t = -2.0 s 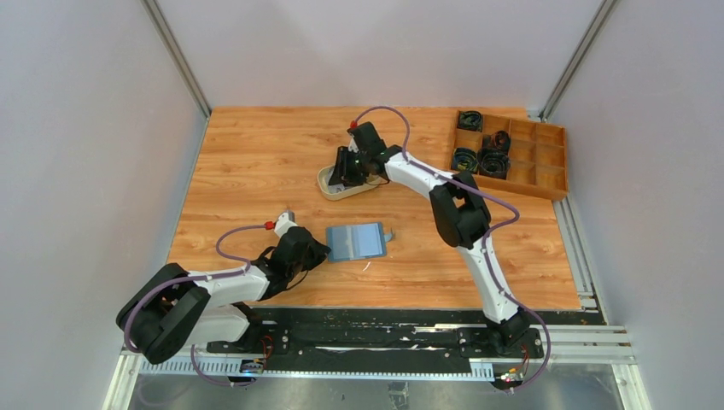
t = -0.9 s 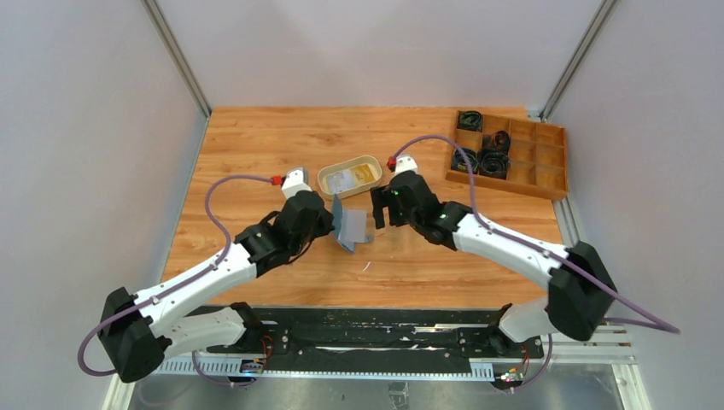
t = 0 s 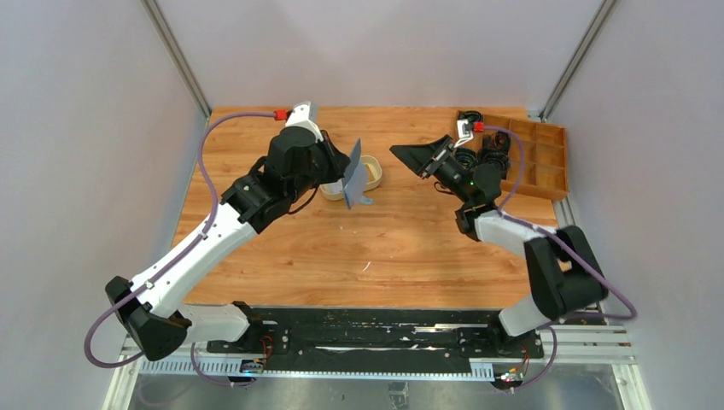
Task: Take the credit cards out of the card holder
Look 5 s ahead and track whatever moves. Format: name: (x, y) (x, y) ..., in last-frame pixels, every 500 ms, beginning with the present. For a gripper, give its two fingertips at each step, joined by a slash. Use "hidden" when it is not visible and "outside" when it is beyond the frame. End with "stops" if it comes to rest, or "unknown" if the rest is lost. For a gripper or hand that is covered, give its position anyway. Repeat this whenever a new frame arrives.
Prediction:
blue card holder: (355, 177) (359, 165) (354, 156) (351, 157) (350, 160) (358, 182) (366, 209) (337, 233) (321, 245) stops
robot's left gripper: (348, 157)/(348, 157) (349, 144)/(349, 144) (349, 134)/(349, 134) (349, 131)/(349, 131) (340, 144)/(340, 144) (298, 161)/(300, 160) (332, 172)/(360, 162) (338, 199)/(360, 189) (295, 225)/(324, 217) (278, 246)/(303, 234) (296, 239)/(316, 226)
robot's right gripper: (392, 147)/(393, 150) (381, 143)/(373, 145) (362, 151)/(354, 156) (356, 145)/(347, 150) (356, 145)/(347, 150) (368, 177)/(359, 181) (372, 198)/(365, 201) (371, 200)/(365, 202) (360, 222)/(364, 224) (364, 241)/(373, 241) (369, 249)/(377, 246)

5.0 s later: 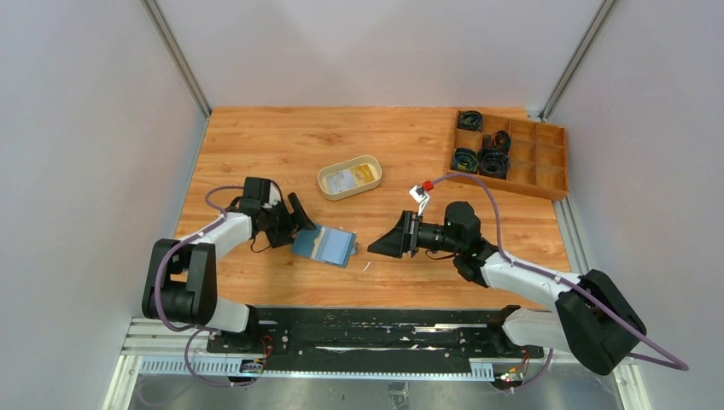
blue card holder: (325, 245) (341, 246) (346, 241) (340, 204) (337, 171) (338, 153) (336, 146) (336, 143) (342, 142) (344, 145) (346, 149)
robot's left gripper: (294, 240)/(315, 227) (314, 242)/(323, 235) (324, 249)/(325, 248) (324, 231)/(324, 231) (317, 158)/(317, 158) (318, 156)/(318, 156) (319, 147)/(319, 147) (319, 146)/(319, 146) (319, 145)/(319, 145) (319, 150)/(319, 150) (319, 152)/(319, 152)
robot's right gripper: (368, 248)/(376, 245) (368, 253)/(378, 251) (366, 248)/(378, 248) (351, 229)/(363, 226) (332, 189)/(335, 189) (349, 146)/(347, 144) (344, 144)/(342, 145) (339, 145)/(336, 145) (336, 146)/(333, 147) (334, 150)/(333, 151) (341, 150)/(339, 150)

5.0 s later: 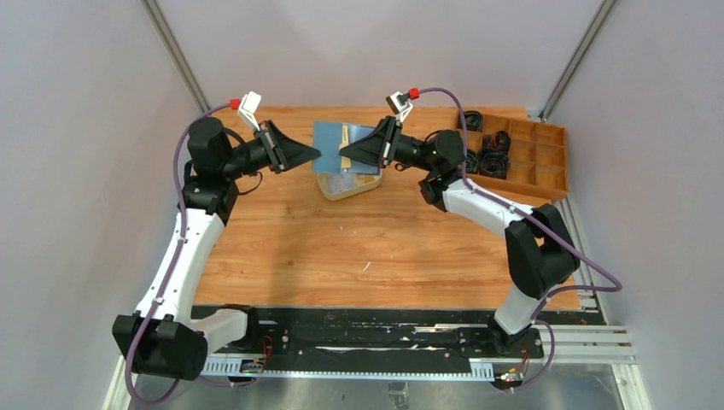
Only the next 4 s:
blue card holder: (346, 148) (345, 152) (328, 161) (325, 206) (337, 241) (344, 246) stops
yellow credit card: (355, 148) (353, 151) (365, 148) (363, 143) (359, 155) (360, 169) (361, 173) stops
robot's left gripper: (319, 152)/(319, 152) (319, 155)/(319, 155) (310, 158)/(310, 158) (311, 207)/(311, 207) (320, 237)/(320, 237) (321, 245)/(321, 245) (318, 251)/(322, 247) (308, 241)/(325, 231) (285, 229)/(311, 218)
robot's right gripper: (340, 150)/(339, 150) (343, 151)/(343, 151) (373, 150)/(373, 150) (366, 135)/(366, 135) (361, 155)/(361, 155) (363, 170)/(363, 170) (365, 174)/(365, 175) (364, 172)/(376, 173) (385, 157)/(405, 155)

